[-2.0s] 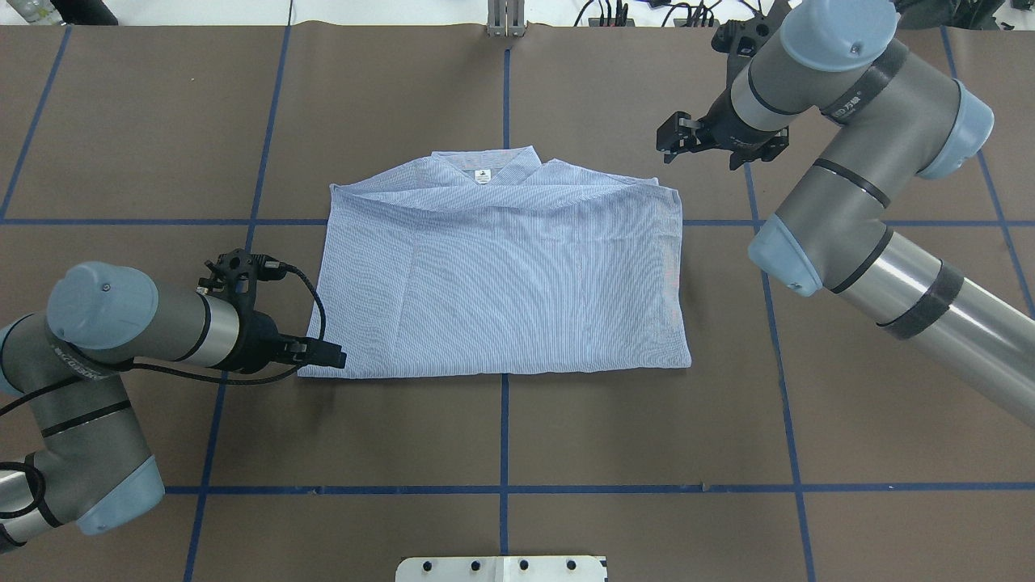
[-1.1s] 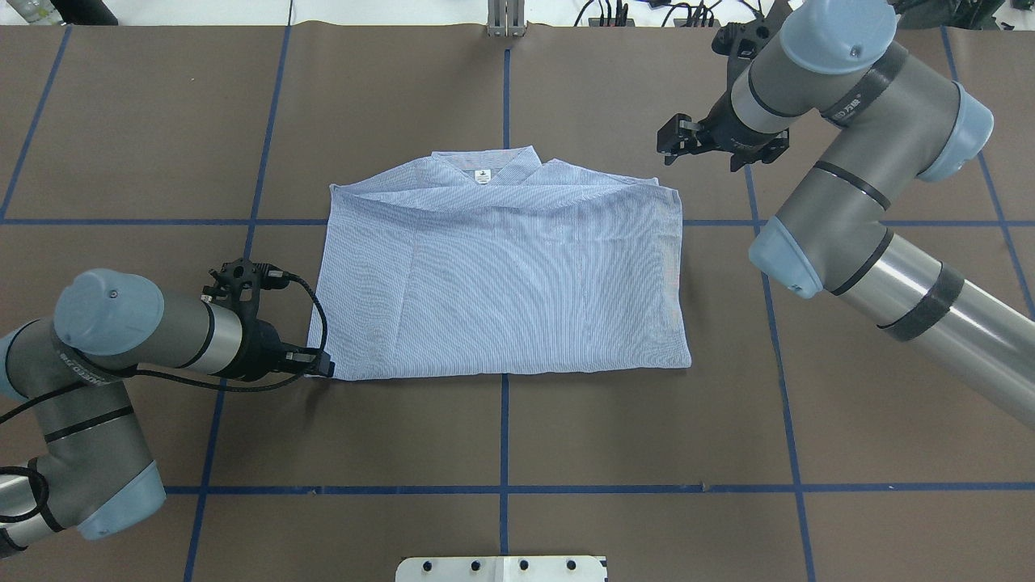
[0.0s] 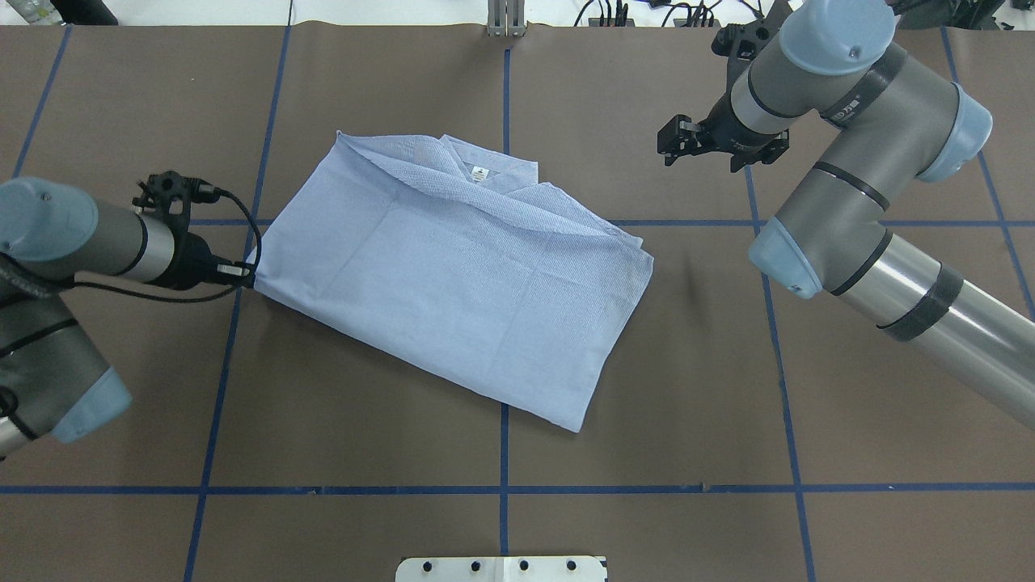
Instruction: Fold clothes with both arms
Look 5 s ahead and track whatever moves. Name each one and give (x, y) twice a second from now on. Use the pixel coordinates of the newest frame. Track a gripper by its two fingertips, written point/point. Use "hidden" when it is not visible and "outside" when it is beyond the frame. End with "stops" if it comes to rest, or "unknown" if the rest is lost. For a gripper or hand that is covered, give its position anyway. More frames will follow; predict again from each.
light blue striped shirt: (458, 275) (439, 249) (425, 225) (425, 225) (425, 225) (425, 225) (425, 225) (425, 225) (425, 225) (434, 235) (444, 249)
robot's left gripper: (254, 281)/(255, 281) (265, 148)/(266, 148) (301, 83)/(303, 84) (271, 93)/(315, 98) (249, 108)/(300, 113) (248, 109)/(299, 115) (249, 109)/(300, 115) (248, 111)/(299, 116) (248, 111)/(299, 117) (249, 110)/(301, 116) (265, 142)/(315, 142)
robot's right gripper: (669, 161)/(729, 167) (666, 161)/(726, 166) (654, 166)/(714, 173) (588, 202)/(647, 222) (528, 282)/(582, 310) (522, 314)/(564, 334) (529, 305)/(566, 321) (532, 303)/(565, 317) (530, 306)/(549, 314) (532, 310)/(532, 310) (550, 318)/(551, 319)

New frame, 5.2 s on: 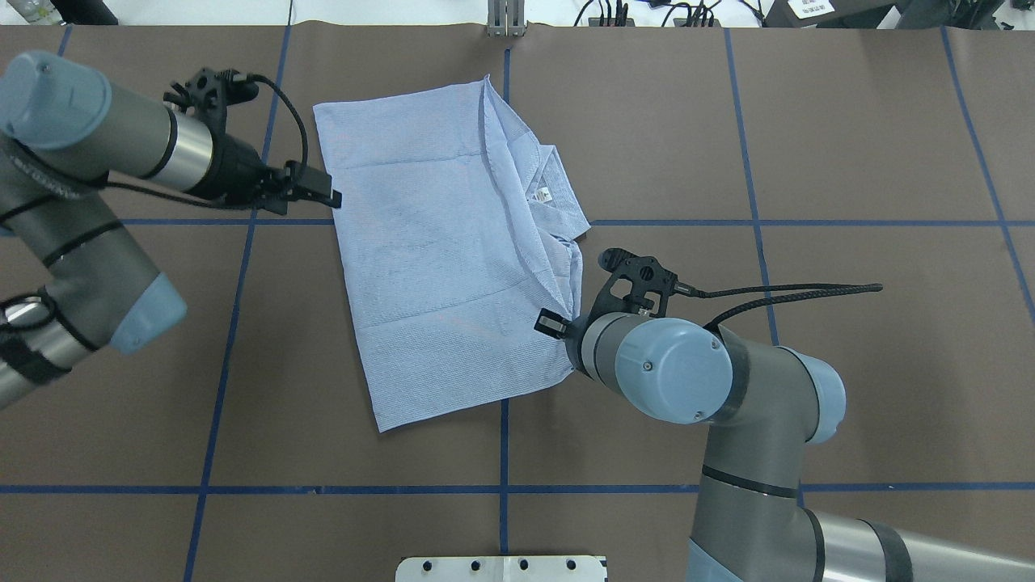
light blue striped shirt: (450, 255) (454, 261) (454, 262) (454, 262) (454, 262) (455, 262) (458, 264) (488, 300) (509, 342) (510, 320) (512, 300)
robot's left gripper: (289, 206)/(338, 201) (328, 357)/(380, 346) (353, 419)/(402, 406) (369, 429)/(408, 419) (384, 427)/(416, 419) (395, 426)/(408, 423) (403, 425)/(404, 425) (414, 433)/(414, 433) (401, 467)/(402, 467) (414, 365)/(414, 364) (406, 253)/(407, 253)
robot's right gripper: (565, 332)/(566, 332) (576, 341)/(577, 341) (577, 342)/(578, 342) (577, 341)/(578, 342) (577, 341)/(578, 342) (576, 342)/(577, 342) (580, 342)/(581, 343) (609, 378)/(610, 378) (648, 427)/(649, 427) (616, 348)/(616, 348) (597, 250)/(598, 250)

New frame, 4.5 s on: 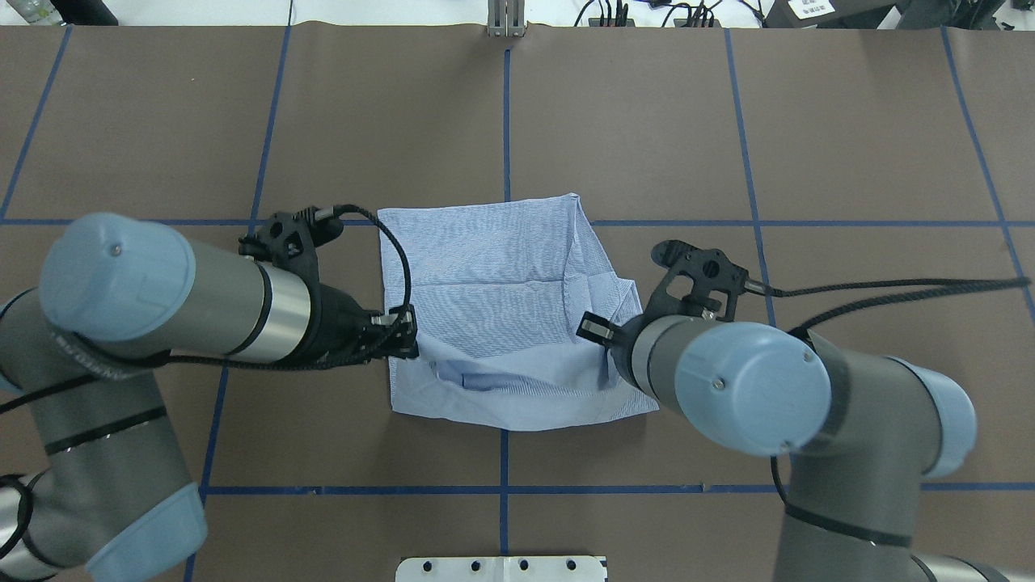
light blue striped shirt: (509, 317) (512, 298) (500, 275) (494, 257) stops
robot's left gripper: (413, 355)/(414, 355) (406, 248)/(407, 247) (396, 219)/(396, 219) (385, 205)/(386, 205) (331, 168)/(366, 167) (285, 160)/(339, 164) (284, 160)/(337, 164) (284, 160)/(337, 164) (285, 159)/(338, 163) (253, 156)/(308, 163) (100, 132)/(158, 158)
robot's right gripper: (614, 340)/(615, 341) (595, 245)/(596, 246) (563, 215)/(564, 215) (567, 205)/(569, 206) (536, 173)/(574, 185) (481, 216)/(541, 232) (481, 266)/(540, 272) (513, 222)/(568, 220) (530, 174)/(585, 169) (565, 136)/(623, 132) (726, 135)/(790, 120)

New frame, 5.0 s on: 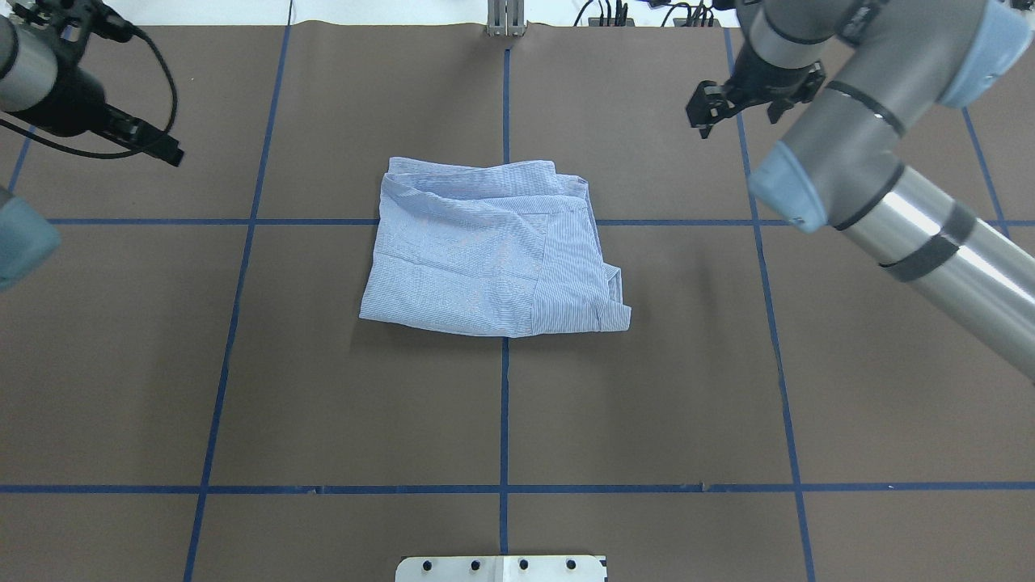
robot's left gripper: (117, 135)/(175, 159) outside outside outside outside outside outside outside stops
robot's right gripper: (709, 135)/(773, 120) (955, 176)/(1018, 154) outside outside outside outside stops

